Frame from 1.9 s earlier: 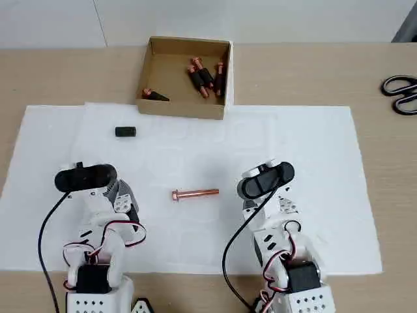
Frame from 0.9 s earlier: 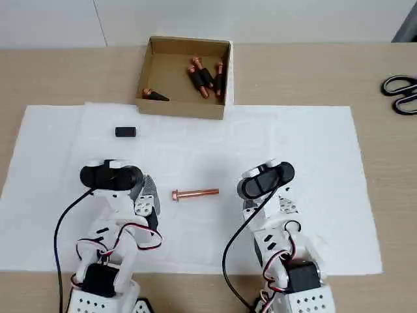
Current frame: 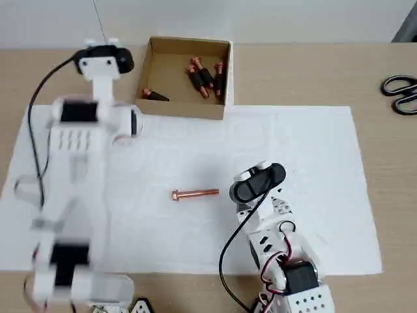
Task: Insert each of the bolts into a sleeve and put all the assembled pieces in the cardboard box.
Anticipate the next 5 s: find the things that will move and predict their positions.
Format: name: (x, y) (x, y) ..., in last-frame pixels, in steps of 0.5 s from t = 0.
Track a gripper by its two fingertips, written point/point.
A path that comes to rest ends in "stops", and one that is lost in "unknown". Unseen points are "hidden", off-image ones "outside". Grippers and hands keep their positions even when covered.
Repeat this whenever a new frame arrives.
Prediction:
left gripper: (108, 119)/(117, 119) (117, 119)/(131, 119) (115, 125)/(139, 124) (116, 127)/(142, 126) (115, 129)/(143, 128) (114, 134)/(141, 132) (115, 120)/(140, 116) (109, 130)/(136, 127) (109, 137)/(136, 134) (108, 138)/(135, 135) (110, 140)/(137, 138)
right gripper: (241, 194)/(247, 192) (251, 197)/(257, 195) (258, 196)/(264, 194) (259, 197)/(265, 195) (257, 197)/(263, 195) stops

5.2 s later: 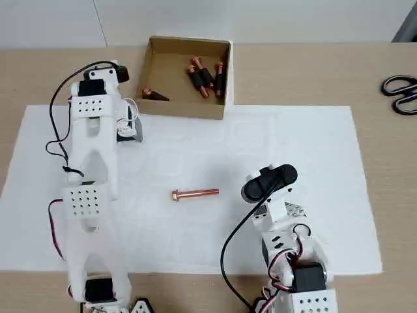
black sleeve: (126, 136) (129, 134) (158, 133) (207, 150) (223, 156) (231, 160) (237, 164) (235, 170) (233, 173) stops
left gripper: (113, 141)/(140, 140) (117, 137)/(141, 137) (149, 133)/(169, 138) (202, 142)/(213, 161) (219, 146)/(227, 169) (227, 150)/(235, 172) (234, 154)/(240, 177) (232, 160)/(237, 184) (229, 162)/(235, 190) (230, 157)/(237, 189) (224, 143)/(235, 168)
right gripper: (255, 198)/(261, 196) (255, 198)/(261, 196) (259, 196)/(265, 194) (279, 190)/(285, 188) (289, 188)/(295, 187) (296, 188)/(302, 188) (301, 188)/(308, 188) (301, 189)/(307, 189) (300, 189)/(307, 189) (300, 189)/(307, 189) (294, 187)/(300, 187)

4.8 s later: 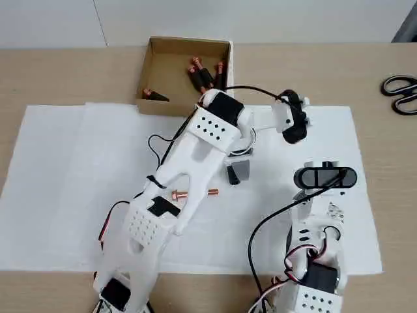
left gripper: (233, 149)/(240, 180) (211, 133)/(227, 151) (189, 116)/(214, 121) (175, 115)/(203, 116) (153, 119)/(180, 118) (129, 117)/(154, 110) (129, 117)/(154, 110) (129, 117)/(154, 110) (129, 117)/(154, 110) (129, 117)/(154, 110) (133, 119)/(158, 110)
right gripper: (300, 189)/(307, 189) (283, 184)/(290, 184) (266, 179)/(273, 178) (262, 166)/(271, 164) (258, 149)/(272, 147) (243, 145)/(263, 141) (230, 151)/(253, 147) (221, 162)/(246, 157) (221, 169)/(246, 164) (216, 174)/(243, 168) (221, 176)/(237, 171)

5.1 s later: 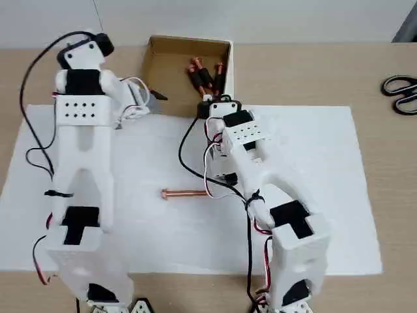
black sleeve: (230, 175) hidden hidden hidden hidden hidden hidden hidden (265, 155) (242, 158) (261, 139)
copper bolt: (185, 194) (185, 194) (185, 194) (185, 194) (185, 194) (185, 195) (190, 196) (191, 158) (187, 147) (188, 120) (183, 107)
left gripper: (134, 119)/(159, 110) (156, 136)/(179, 122) (179, 152)/(199, 133) (167, 190)/(185, 170) (163, 205)/(175, 183) (166, 202)/(171, 188) (172, 192)/(179, 183) (174, 150)/(182, 142) (174, 133)/(183, 129) (177, 107)/(188, 107) (168, 100)/(180, 102)
right gripper: (222, 176)/(236, 172) (242, 172)/(255, 169) (262, 168)/(275, 165) (261, 189)/(274, 186) (259, 190)/(272, 187) (259, 190)/(272, 187) (259, 190)/(272, 187) (259, 183)/(272, 180) (258, 163)/(272, 159) (234, 156)/(249, 149) (252, 136)/(269, 130)

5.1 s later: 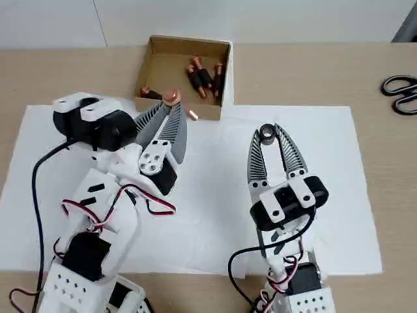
black sleeve: (267, 134) (257, 138) (230, 152) (233, 149) (233, 149) (233, 149) (233, 149) hidden hidden hidden hidden
copper bolt: (182, 106) (199, 116) (216, 115) (227, 127) (229, 132) (233, 140) (233, 147) hidden hidden hidden hidden
left gripper: (166, 101)/(178, 103) (184, 110)/(196, 112) (204, 113)/(216, 119) (217, 123)/(229, 129) (220, 128)/(231, 134) (225, 136)/(237, 143) (193, 113)/(232, 129) (163, 122)/(196, 135) (133, 140)/(153, 146) (104, 157)/(109, 157) (106, 162)/(112, 162)
right gripper: (258, 131)/(276, 125) (248, 136)/(265, 129) (221, 151)/(237, 142) (223, 147)/(239, 139) (224, 147)/(240, 138) (224, 147)/(240, 138) (224, 147)/(240, 138) (228, 128)/(243, 120) (233, 104)/(247, 98) (238, 80)/(251, 75) (195, 61)/(207, 55)

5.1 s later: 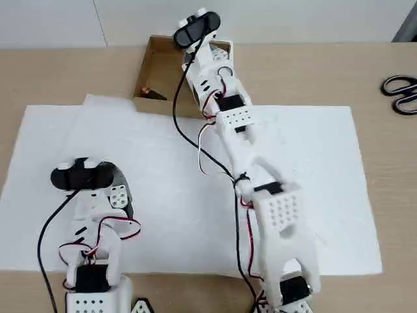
left gripper: (106, 163)/(112, 163) (107, 163)/(112, 163) (107, 164)/(113, 164) (110, 171)/(116, 172) (113, 179)/(119, 179) stops
right gripper: (186, 57)/(198, 51) (178, 65)/(193, 54) (171, 74)/(189, 60) (172, 84)/(190, 72) (173, 93)/(190, 85) (205, 127)/(222, 120) (242, 171)/(259, 166) (267, 188)/(282, 185) (287, 192)/(296, 191) (293, 199)/(299, 199) (293, 200)/(299, 200)

